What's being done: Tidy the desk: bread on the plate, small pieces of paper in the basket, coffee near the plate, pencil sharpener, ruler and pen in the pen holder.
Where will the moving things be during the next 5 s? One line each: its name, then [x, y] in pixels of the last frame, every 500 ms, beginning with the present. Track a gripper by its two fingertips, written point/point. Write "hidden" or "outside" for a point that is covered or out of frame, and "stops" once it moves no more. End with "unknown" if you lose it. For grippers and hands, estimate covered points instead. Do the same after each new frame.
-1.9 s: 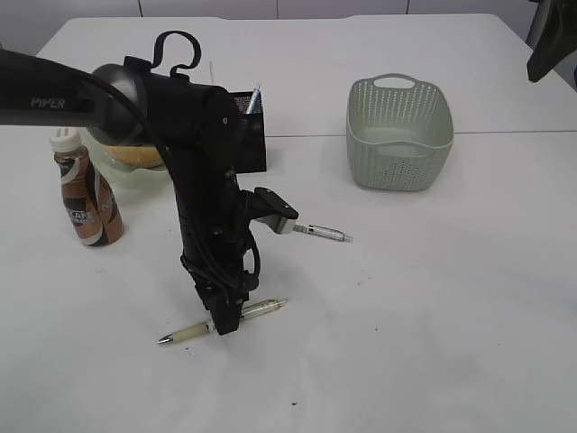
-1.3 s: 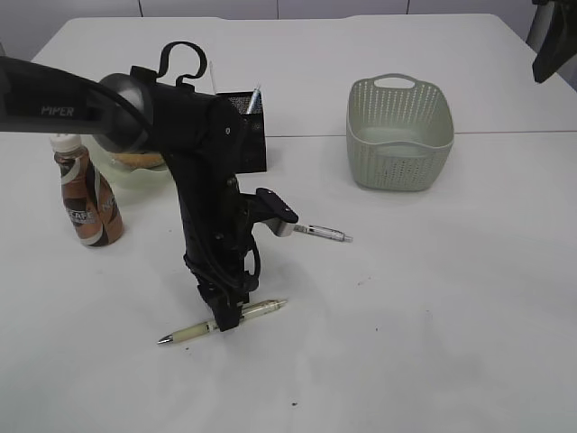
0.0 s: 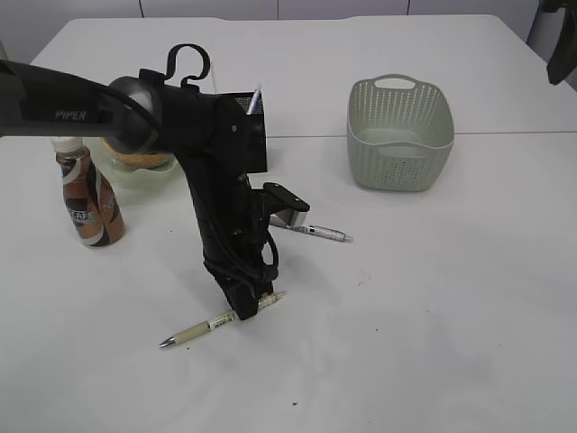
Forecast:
beige pen: [223, 319] [237, 318] [247, 309] [235, 291] [223, 273] [228, 208] [235, 131] [232, 64] [233, 34] [237, 46] [238, 59]
robot's left gripper: [239, 322]/[244, 328] [251, 313]/[257, 315] [253, 306]/[260, 308] [237, 295]/[243, 297] [236, 259]/[242, 261] [241, 199]/[247, 201] [248, 105]/[254, 107] [214, 17]/[221, 18] [236, 14]/[243, 15] [242, 23]/[248, 23] [239, 40]/[245, 41]

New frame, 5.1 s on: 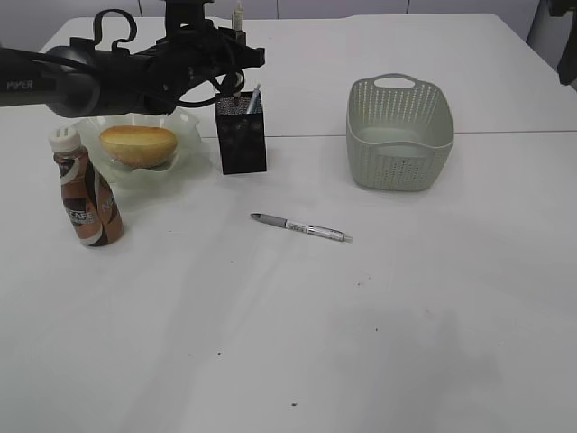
beige pen: [238, 60] [238, 74] [238, 104] [238, 125] stops
robot's left gripper: [239, 40]/[245, 40] [240, 56]/[246, 56] [229, 57]/[251, 57] [214, 29]/[238, 27] outside [79, 29]/[112, 34] [69, 41]/[103, 44] stops
robot's right gripper: [566, 75]/outside [566, 75]/outside [566, 75]/outside [541, 77]/outside [482, 72]/[513, 67] [362, 53]/[392, 50] [344, 119]/[363, 105] [357, 136]/[369, 117] [321, 165]/[331, 146] [318, 207]/[324, 188] [318, 226]/[323, 207]

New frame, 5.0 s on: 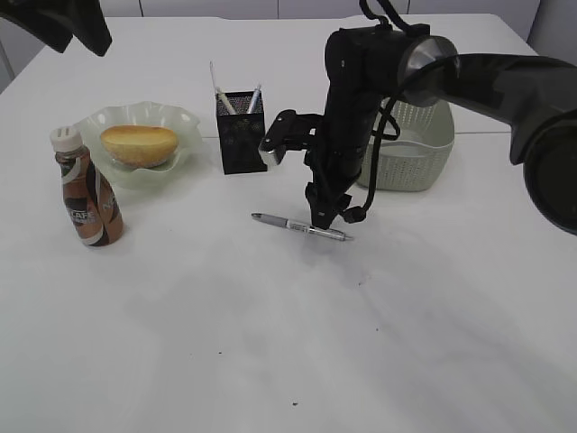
grey and clear pen: [302, 227] [302, 227] [302, 227] [302, 227] [302, 227] [302, 227] [306, 224] [310, 220] [312, 211] [305, 172] [297, 134]
robot's left gripper: [69, 42]/[103, 45] [69, 42]/[103, 45] [69, 42]/[103, 45] [70, 42]/[103, 45] [70, 42]/[103, 45] [70, 42]/[103, 45] [70, 42]/[103, 45] [69, 42]/[101, 45] [69, 42]/[101, 45] [57, 39]/[90, 45] [61, 35]/[86, 49]
robot's right gripper: [318, 226]/[323, 207] [318, 226]/[323, 207] [320, 230]/[324, 215] [321, 239]/[325, 225] [321, 244]/[326, 230] [323, 242]/[328, 229] [325, 237]/[327, 233] [318, 225]/[321, 221] [330, 227]/[334, 223] [319, 173]/[325, 171] [309, 148]/[316, 148]

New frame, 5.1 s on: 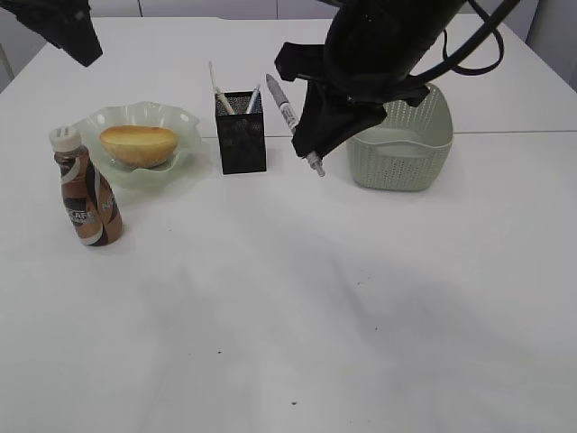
grey and clear pen: [295, 124] [276, 122] [274, 107] [272, 106] [260, 101] [239, 91] [228, 83] [220, 77] [208, 65] [201, 59] [194, 53]
robot's left gripper: [67, 39]/[91, 54] [112, 92]/[129, 107] [140, 70]/[153, 88] [141, 108]/[150, 126] [136, 75]/[143, 102] [178, 55]/[183, 86] [172, 38]/[180, 78] [177, 25]/[189, 67] [175, 23]/[189, 62] [192, 37]/[198, 79] [200, 20]/[207, 63]
robot's right gripper: [301, 149]/[309, 149] [276, 144]/[284, 147] [273, 129]/[282, 133] [271, 128]/[280, 132] [257, 121]/[266, 127] [232, 107]/[243, 114] [220, 97]/[230, 106] [211, 89]/[221, 99] [196, 74]/[207, 86] [193, 71]/[204, 83] [179, 54]/[190, 69]

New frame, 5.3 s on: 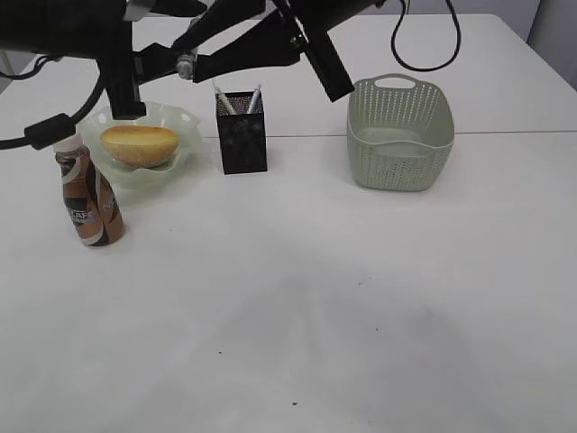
grey and clear pen: [190, 50] [185, 40] [180, 31] [180, 28] [180, 25] [180, 23] [179, 20] [179, 19] stops
robot's left gripper: [204, 13]/[211, 57] [212, 10]/[219, 55] [210, 4]/[218, 48] outside/[219, 35] outside/[219, 32] [211, 0]/[218, 30] [211, 1]/[218, 30] [211, 0]/[218, 29] [211, 0]/[218, 29] outside/[219, 25] outside/[219, 25]
robot's right gripper: [176, 50]/[187, 65] [162, 41]/[172, 57] [163, 27]/[173, 44] [165, 25]/[175, 42] [162, 20]/[172, 37] [161, 17]/[170, 35] [159, 13]/[168, 31] [158, 12]/[168, 31] stops

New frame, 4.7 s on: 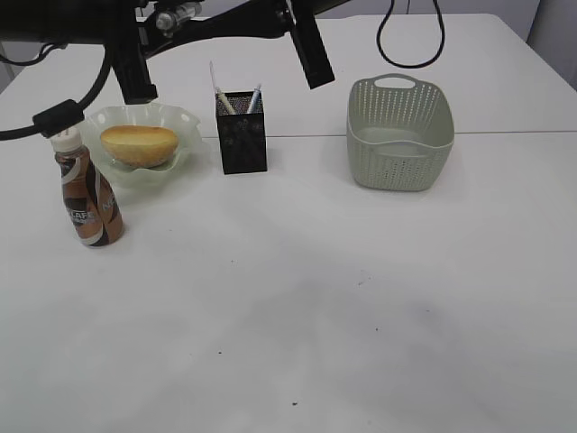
grey and clear pen: [179, 15] [179, 14] [174, 7] [172, 5] [173, 4] [175, 3] [177, 3] stops
robot's left gripper: outside/[219, 25] outside/[219, 24] [213, 4]/[218, 24] [213, 12]/[216, 24] [210, 14]/[213, 27] [209, 18]/[211, 29] [205, 15]/[208, 25] [200, 8]/[203, 18] [197, 6]/[200, 15] [198, 17]/[201, 25] [198, 17]/[201, 25]
robot's right gripper: [158, 8]/[167, 27] [158, 7]/[167, 27] outside/[163, 18] outside/[162, 13] outside/[168, 18] outside/[175, 21] outside/[179, 26] outside/[180, 26] outside/[182, 25] outside/[189, 28] outside/[188, 30]

